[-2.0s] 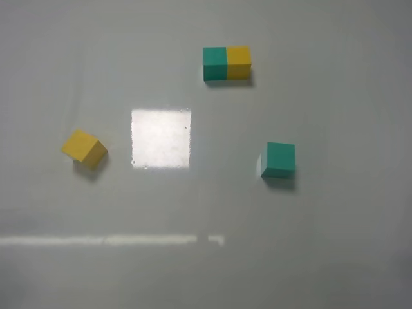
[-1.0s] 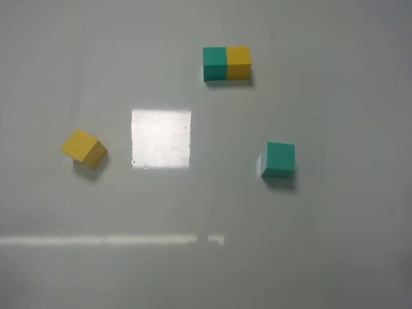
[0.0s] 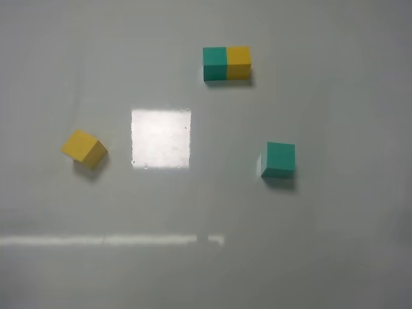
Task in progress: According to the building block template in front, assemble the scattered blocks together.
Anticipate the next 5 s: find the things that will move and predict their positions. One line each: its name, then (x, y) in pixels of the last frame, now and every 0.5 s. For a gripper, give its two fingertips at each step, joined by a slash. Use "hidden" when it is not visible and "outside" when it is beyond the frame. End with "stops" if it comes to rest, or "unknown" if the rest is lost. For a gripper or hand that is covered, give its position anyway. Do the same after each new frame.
yellow cube: (85, 149) (85, 149) (85, 149) (85, 149) (85, 149) (85, 149) (85, 149) (92, 143) (110, 124) (205, 118) (331, 127)
black robot gripper: outside outside (230, 104)/(244, 65) (93, 137)/(159, 79) (49, 146)/(120, 97) (59, 165)/(115, 115) (70, 175)/(112, 128) (86, 168)/(114, 128) (109, 141)/(125, 113) (198, 134)/(206, 99) (314, 146)/(319, 105)

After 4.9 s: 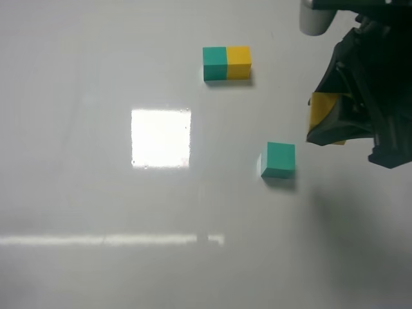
yellow cube: (330, 118) (334, 153) (312, 155) (296, 159) (281, 164) (278, 167) (276, 170) hidden hidden hidden hidden
teal cube: (279, 160) (279, 160) (278, 160) (265, 158) (252, 158) (250, 159) (249, 159) (251, 155) (254, 151) (243, 147) (224, 159)
black robot gripper: (312, 138)/(318, 96) (319, 171)/(321, 134) (300, 170)/(302, 138) (284, 172)/(289, 143) (268, 176)/(278, 146) (259, 180)/(273, 144) (253, 183)/(269, 142) (253, 177)/(269, 142) (254, 171)/(270, 142) (247, 168)/(257, 135) (231, 177)/(234, 144)

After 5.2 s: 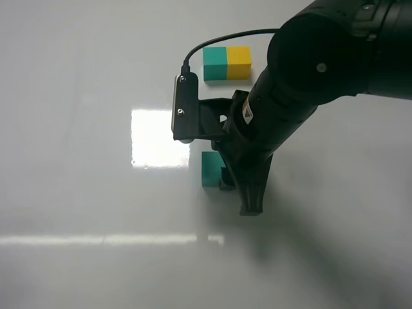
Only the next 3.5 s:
black robot gripper: (225, 187)/(225, 155) (221, 185)/(222, 149) (218, 181)/(221, 135) (237, 145)/(254, 92) (385, 99)/(411, 53) outside outside outside

